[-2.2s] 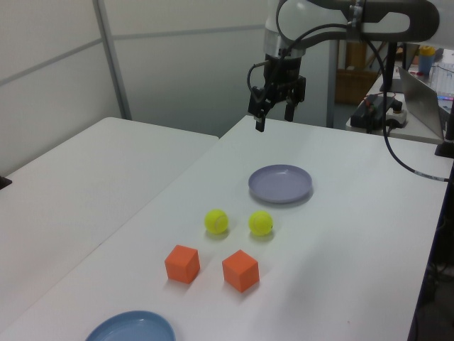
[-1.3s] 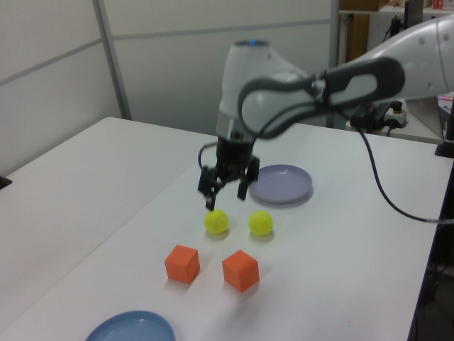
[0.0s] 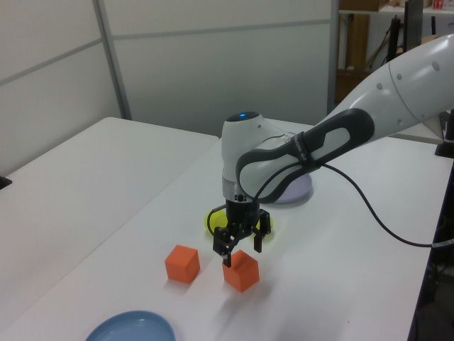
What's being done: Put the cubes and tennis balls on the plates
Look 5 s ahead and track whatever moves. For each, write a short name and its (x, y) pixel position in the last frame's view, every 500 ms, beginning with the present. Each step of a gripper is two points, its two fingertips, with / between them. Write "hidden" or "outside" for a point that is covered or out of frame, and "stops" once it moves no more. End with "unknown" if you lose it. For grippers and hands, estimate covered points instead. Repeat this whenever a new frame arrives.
orange cube: (240, 271) (241, 271) (239, 271) (216, 265) (173, 286) (151, 309) (133, 332) (124, 340) stops
gripper: (256, 252)/(227, 266) (254, 256)/(226, 270) (252, 267)/(227, 281) (224, 262)/(205, 272) (178, 279)/(155, 290) (143, 311)/(119, 322) (136, 327)/(111, 340) (141, 327)/outside (139, 283)/(102, 299) (176, 241)/(153, 262) (191, 224)/(170, 244)

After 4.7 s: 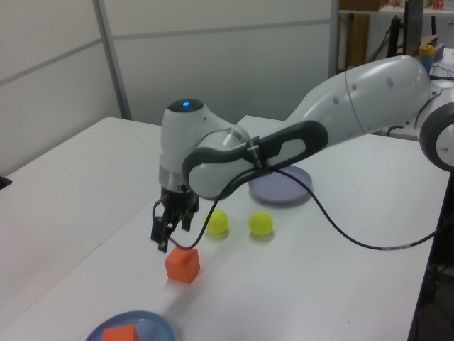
orange cube: (182, 264) (182, 264) (182, 264) (182, 266) (178, 270) (158, 258) (130, 298) (121, 316) (119, 324) stops
gripper: (184, 230)/(163, 250) (193, 228)/(172, 248) (198, 245)/(178, 265) (197, 254)/(178, 275) (185, 259)/(167, 278) (166, 245)/(151, 258) (133, 294)/(113, 312) (129, 305)/(109, 323) (129, 313)/(105, 336) (133, 265)/(98, 287) (212, 192)/(182, 209)

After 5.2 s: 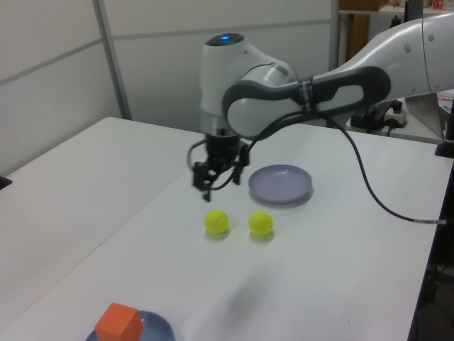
yellow tennis ball: (260, 223) (260, 223) (260, 223) (261, 222) (264, 221) (266, 214) (273, 176) (276, 174) (275, 179) stops
gripper: (235, 184)/(208, 199) (268, 191)/(245, 204) (277, 201)/(254, 213) (277, 207)/(256, 220) (275, 214)/(255, 226) (270, 218)/(254, 227) (279, 172)/(261, 177) (286, 175)/(268, 179) (281, 164)/(257, 168) (245, 170)/(219, 172) (221, 203)/(195, 207)

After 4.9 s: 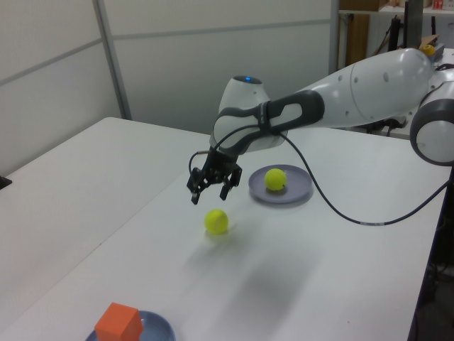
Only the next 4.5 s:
yellow tennis ball: (275, 180) (275, 180) (275, 180) (275, 180) (275, 180) (278, 179) (288, 178) (291, 184) (293, 186) (294, 187)
yellow tennis ball: (216, 222) (216, 222) (217, 221) (218, 217) (226, 196) (265, 165) (289, 159) (282, 169) (270, 173) (262, 174)
gripper: (221, 200)/(195, 205) (224, 206)/(198, 211) (231, 218)/(206, 225) (225, 223)/(205, 228) (228, 199)/(209, 202) (273, 168)/(255, 170) (298, 166)/(280, 167) (287, 174)/(270, 175) (285, 151)/(259, 154) (276, 136)/(250, 143)

